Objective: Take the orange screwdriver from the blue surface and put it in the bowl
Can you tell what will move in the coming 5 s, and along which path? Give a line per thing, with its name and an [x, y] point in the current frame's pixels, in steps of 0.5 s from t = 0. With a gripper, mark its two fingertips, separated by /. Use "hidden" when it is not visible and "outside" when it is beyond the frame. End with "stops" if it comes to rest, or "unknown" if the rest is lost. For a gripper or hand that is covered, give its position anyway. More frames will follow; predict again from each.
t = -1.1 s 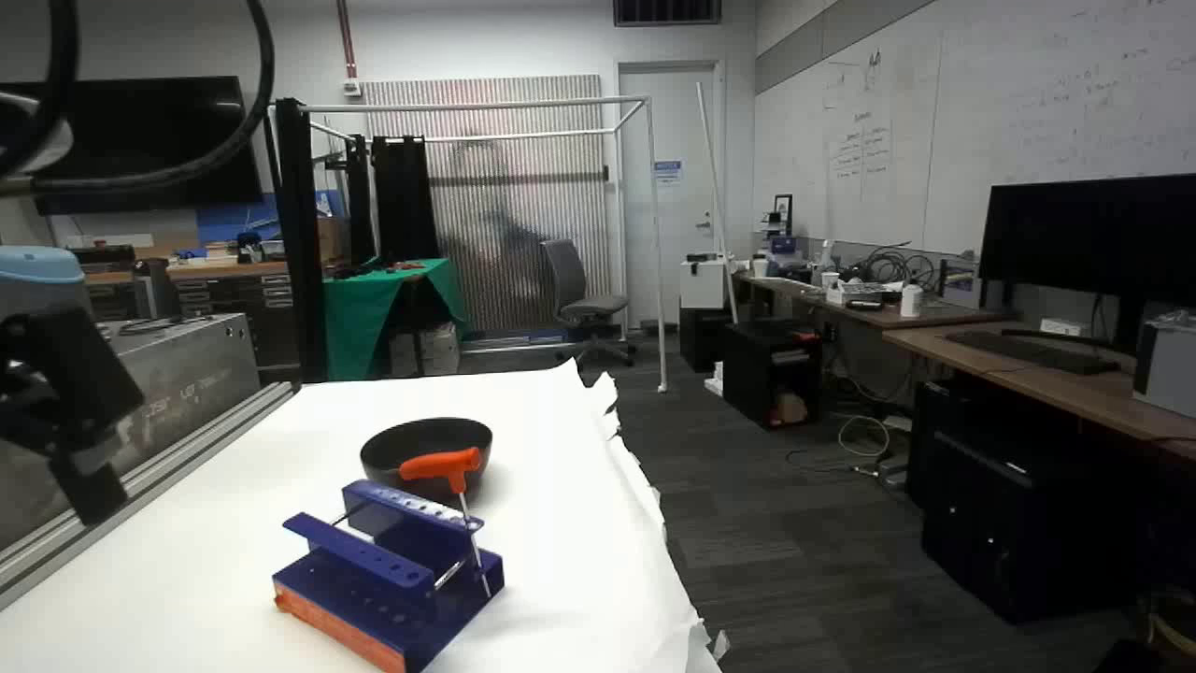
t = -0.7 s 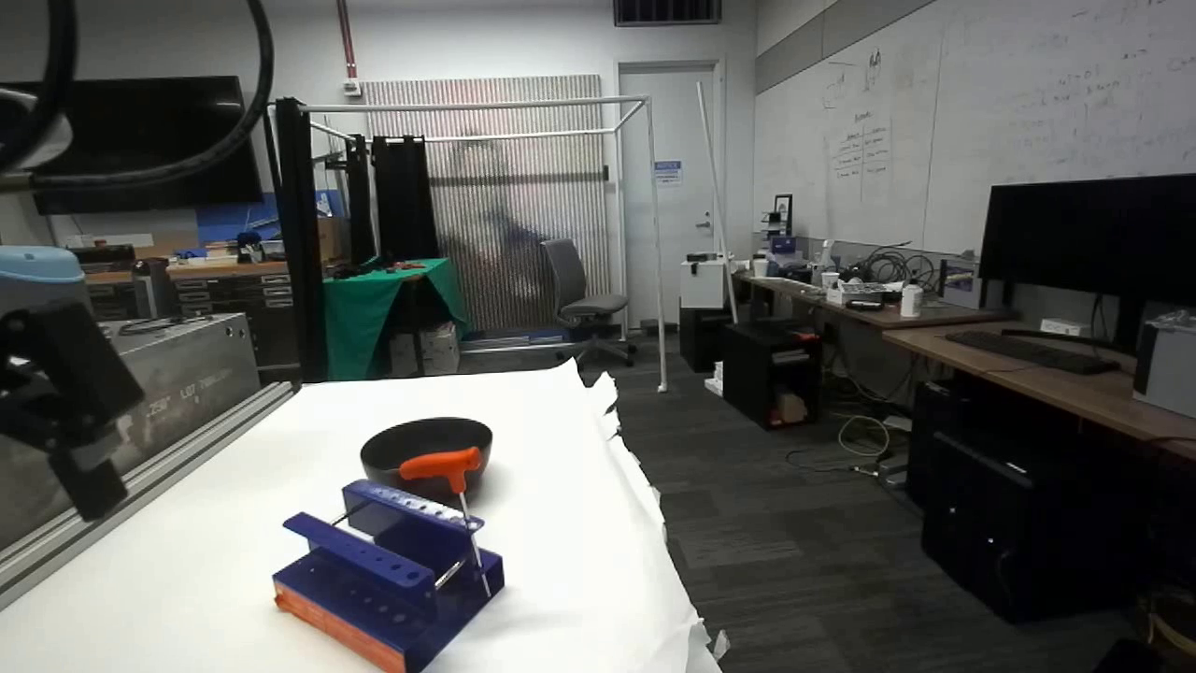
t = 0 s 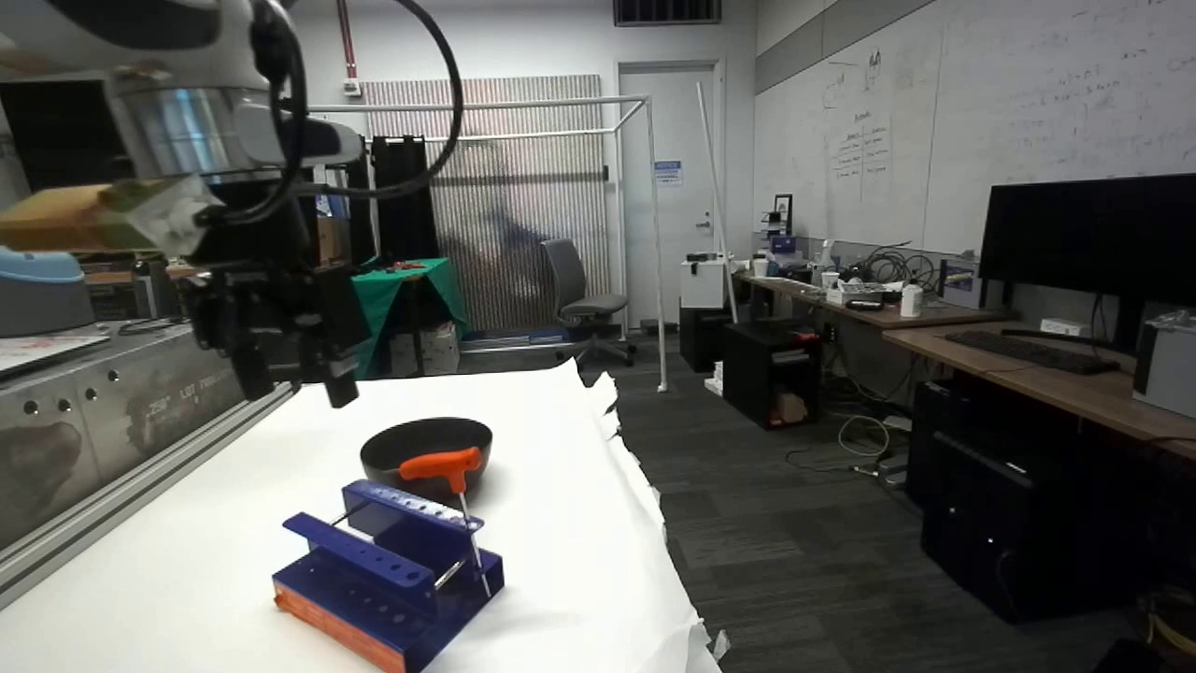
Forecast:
orange T-handle screwdriver: [448, 486] [448, 486] [448, 486] [444, 474] [423, 415] [402, 356] [400, 309] [411, 391] [399, 430] [381, 453] [370, 467]
gripper: [341, 402]/[261, 397] [422, 438]/[383, 415] [423, 464]/[414, 431] [438, 484]/[438, 461] [451, 485]/[451, 476] [410, 375]/[407, 369] [404, 301]/[399, 293] [417, 400]/[412, 390] [411, 433]/[406, 422] [442, 456]/[418, 421] [429, 439]/[391, 400]

